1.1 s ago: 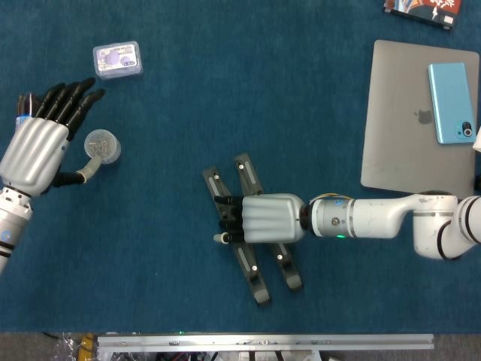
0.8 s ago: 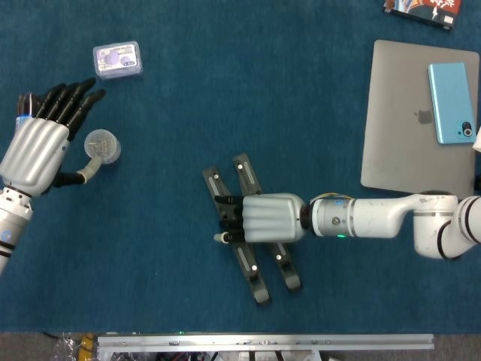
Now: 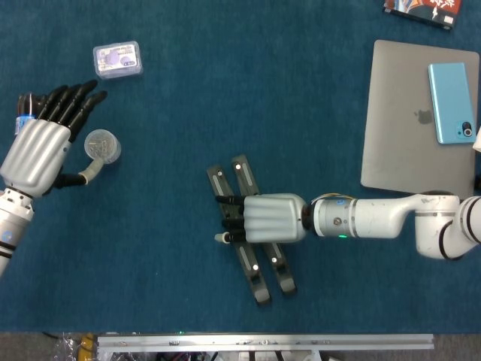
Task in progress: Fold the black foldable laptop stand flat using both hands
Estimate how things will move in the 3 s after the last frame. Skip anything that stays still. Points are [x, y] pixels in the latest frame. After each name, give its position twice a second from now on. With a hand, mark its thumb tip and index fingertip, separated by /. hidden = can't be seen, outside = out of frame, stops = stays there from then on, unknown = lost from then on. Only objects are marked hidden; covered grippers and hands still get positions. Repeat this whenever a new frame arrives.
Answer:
left robot hand: [100, 160]/[105, 94] [100, 160]/[104, 94] [100, 159]/[105, 93] [96, 154]/[101, 88] [78, 148]/[82, 82] [45, 147]/[44, 81] [28, 150]/[22, 83]
right robot hand: [266, 224]/[217, 238] [262, 225]/[216, 238] [261, 223]/[216, 235] [262, 197]/[216, 196] [306, 148]/[264, 120] [401, 123]/[374, 70] [454, 121]/[442, 64]

